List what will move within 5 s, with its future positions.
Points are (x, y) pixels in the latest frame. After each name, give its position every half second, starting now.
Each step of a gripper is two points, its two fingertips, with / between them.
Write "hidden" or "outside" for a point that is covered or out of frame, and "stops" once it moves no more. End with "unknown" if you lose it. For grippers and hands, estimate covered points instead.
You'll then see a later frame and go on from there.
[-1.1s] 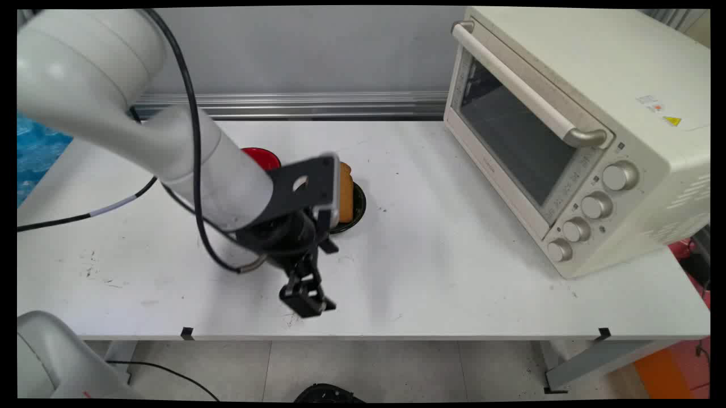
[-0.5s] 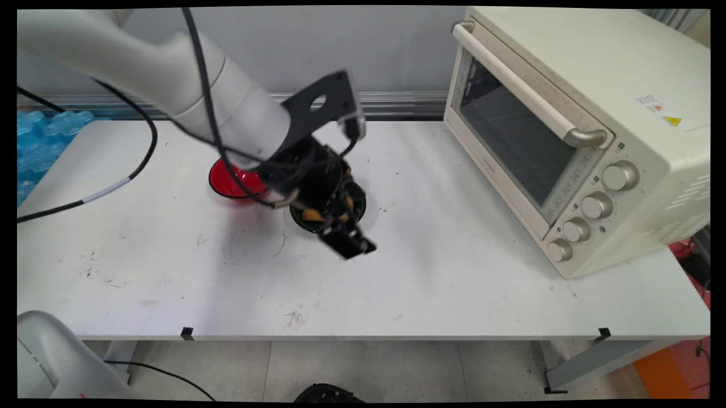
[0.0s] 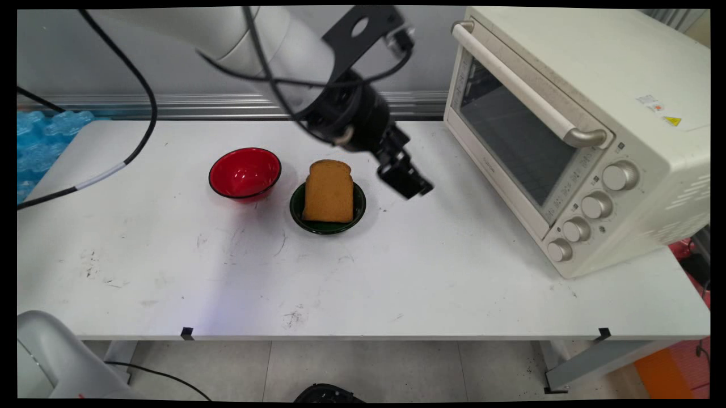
oven door with handle: (516, 120) (516, 120) (516, 120) (516, 120) (516, 120) (516, 120) (516, 120) (516, 120) (516, 120) (512, 122) (503, 127)
black robot gripper: (429, 189)/(407, 141) (468, 147)/(452, 116) (507, 108)/(498, 94) (537, 86)/(534, 82) (553, 76)/(548, 73) (555, 75)/(550, 73) (550, 76)/(544, 76) (548, 79)/(542, 79) (542, 86)/(536, 85) (533, 93)/(527, 92) (515, 106)/(509, 105)

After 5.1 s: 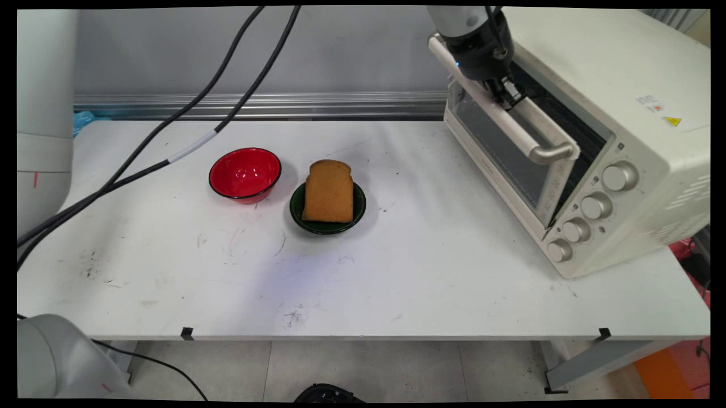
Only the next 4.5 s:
oven door with handle: (501, 128) (494, 132) (488, 136) (483, 140) (478, 146) (473, 152) (470, 158) (467, 164) (465, 169) (463, 172)
black robot gripper: (513, 108)/(507, 107) (499, 118)/(493, 117) (487, 127)/(481, 126) (477, 134)/(471, 133) (464, 145)/(458, 144) (453, 156)/(447, 155) (443, 167)/(437, 166) (434, 178)/(428, 177) (425, 186)/(420, 185) (421, 190)/(415, 189)

